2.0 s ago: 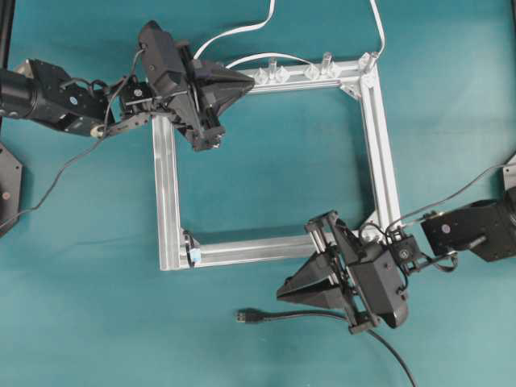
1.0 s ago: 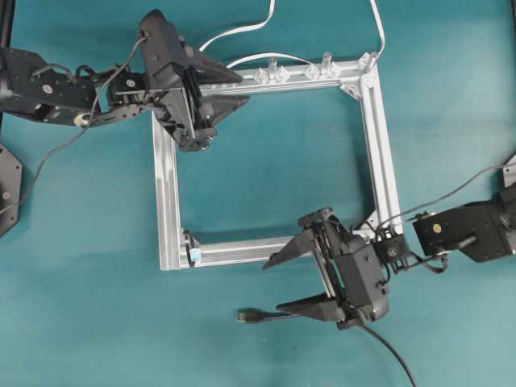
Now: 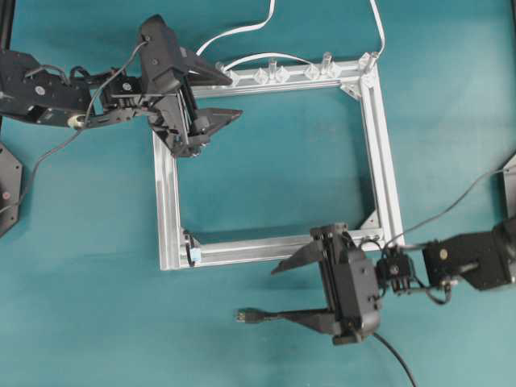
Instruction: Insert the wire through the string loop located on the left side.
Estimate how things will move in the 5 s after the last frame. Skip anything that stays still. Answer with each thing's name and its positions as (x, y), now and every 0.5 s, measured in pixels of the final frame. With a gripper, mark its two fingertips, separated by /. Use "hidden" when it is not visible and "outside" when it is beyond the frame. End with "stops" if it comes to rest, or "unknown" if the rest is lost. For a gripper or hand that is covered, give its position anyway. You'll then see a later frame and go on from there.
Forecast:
black USB cable: (333, 318) (333, 318) (333, 318) (333, 318) (333, 318) (333, 318) (335, 321) (342, 320) (349, 312) (353, 291) (355, 281)
robot's left gripper: (229, 74)/(244, 119) (228, 74)/(243, 119) (226, 77)/(241, 121) (220, 77)/(235, 122) (199, 93)/(211, 139) (198, 92)/(211, 138) (199, 93)/(211, 138) (199, 93)/(211, 139) (201, 101)/(212, 148) (196, 102)/(206, 150) (179, 104)/(189, 152)
robot's right gripper: (283, 323)/(275, 273) (268, 331)/(266, 281) (267, 332)/(264, 283) (268, 335)/(265, 288) (274, 338)/(271, 291) (277, 328)/(275, 316) (278, 328)/(277, 320) (281, 329)/(280, 320) (278, 323)/(277, 314) (267, 292)/(266, 283) (271, 282)/(270, 273)

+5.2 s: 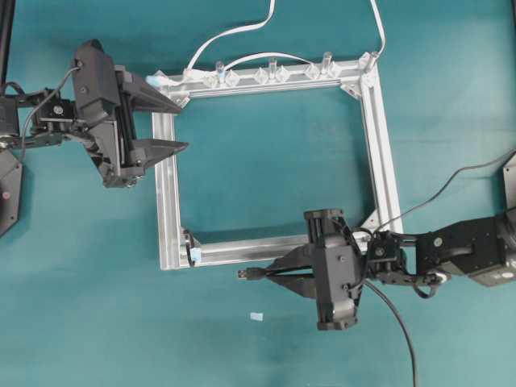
black USB cable: (356, 280) (357, 273) (360, 257) (360, 257) (359, 257) (358, 257) (357, 257) (357, 257) (357, 257) (348, 258) (333, 258)
robot's left gripper: (178, 104)/(188, 153) (176, 106)/(185, 154) (172, 111)/(181, 159) (172, 112)/(181, 159) (172, 114)/(181, 162) (172, 115)/(180, 163) (159, 119)/(166, 167) (146, 179)/(140, 229) (140, 191)/(133, 241) stops
robot's right gripper: (271, 282)/(270, 273) (269, 272)/(268, 263) (267, 249)/(267, 240) (268, 249)/(267, 240) (266, 248)/(265, 239) (263, 248)/(263, 239) (263, 248)/(263, 239) (263, 248)/(263, 239) (262, 248)/(262, 240) (259, 249)/(258, 240) (236, 254)/(236, 245)

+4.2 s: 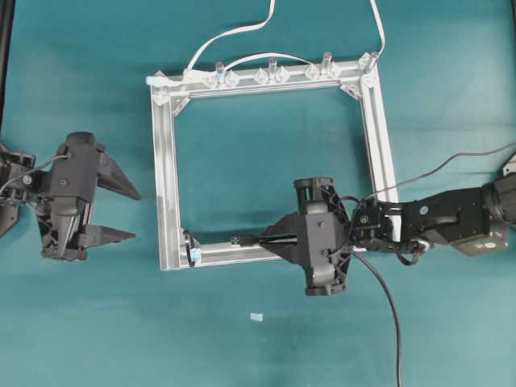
black USB cable: (356, 257) (341, 258) (326, 259) (312, 260) (303, 259) stops
robot's left gripper: (140, 192)/(132, 242) (139, 193)/(132, 243) (139, 195)/(131, 245) (135, 199)/(125, 249) (125, 196)/(115, 247) (123, 196)/(113, 247) (131, 210)/(121, 260) (147, 221)/(139, 275) (161, 223)/(153, 278) (183, 228)/(176, 282) (181, 242)/(179, 260)
robot's right gripper: (262, 248)/(262, 240) (251, 251)/(250, 242) (226, 254)/(226, 245) (206, 255)/(206, 246) (189, 247)/(190, 239) (188, 249)/(188, 240) (188, 249)/(188, 240) stops

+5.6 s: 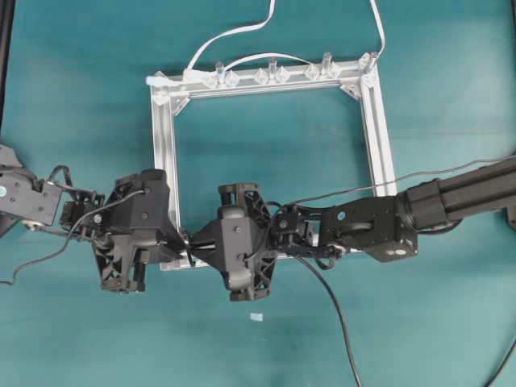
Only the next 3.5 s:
black USB cable: (301, 260) (297, 260) (291, 261) (288, 267) (288, 299) (290, 322) stops
robot's left gripper: (180, 243)/(179, 259) (178, 242)/(177, 258) (173, 241)/(171, 257) (152, 237)/(150, 253) (120, 230)/(118, 246) (105, 227)/(103, 243) (103, 222)/(100, 253) (103, 215)/(96, 266)
robot's right gripper: (188, 253)/(188, 244) (192, 265)/(192, 232) (194, 274)/(194, 222) (212, 271)/(211, 219) stops

